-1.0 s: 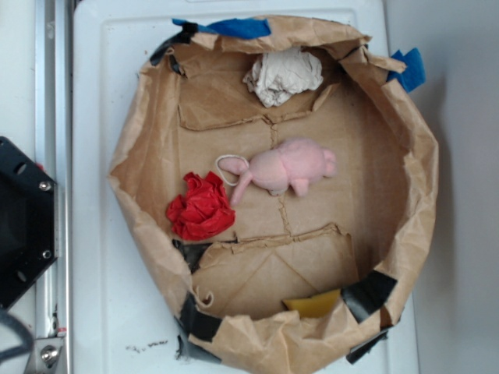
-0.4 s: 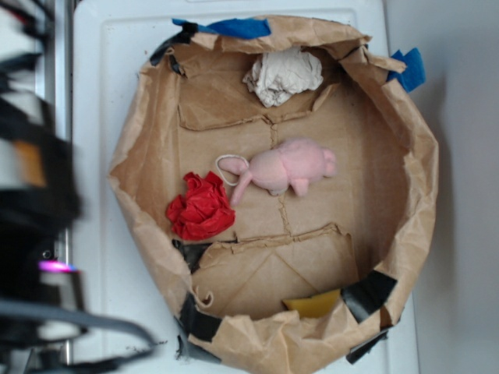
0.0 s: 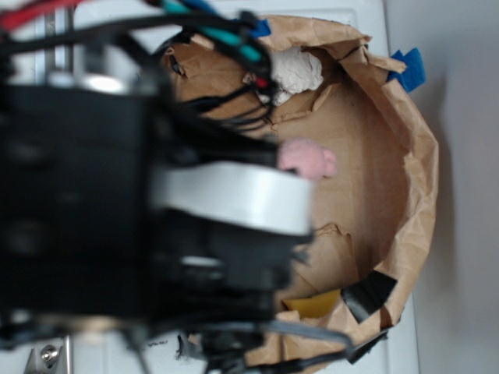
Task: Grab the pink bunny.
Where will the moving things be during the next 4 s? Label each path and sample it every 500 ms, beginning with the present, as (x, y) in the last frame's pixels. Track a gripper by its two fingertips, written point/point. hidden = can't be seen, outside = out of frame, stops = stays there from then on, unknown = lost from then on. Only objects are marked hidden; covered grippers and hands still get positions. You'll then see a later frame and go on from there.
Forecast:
black robot gripper: (209, 140)/(201, 273) (233, 137)/(225, 265) (337, 84)/(331, 214) (302, 114)/(295, 216) (281, 141)/(277, 225) (280, 143)/(275, 219) (269, 151)/(265, 209) (264, 160)/(260, 191) (258, 162)/(255, 187)

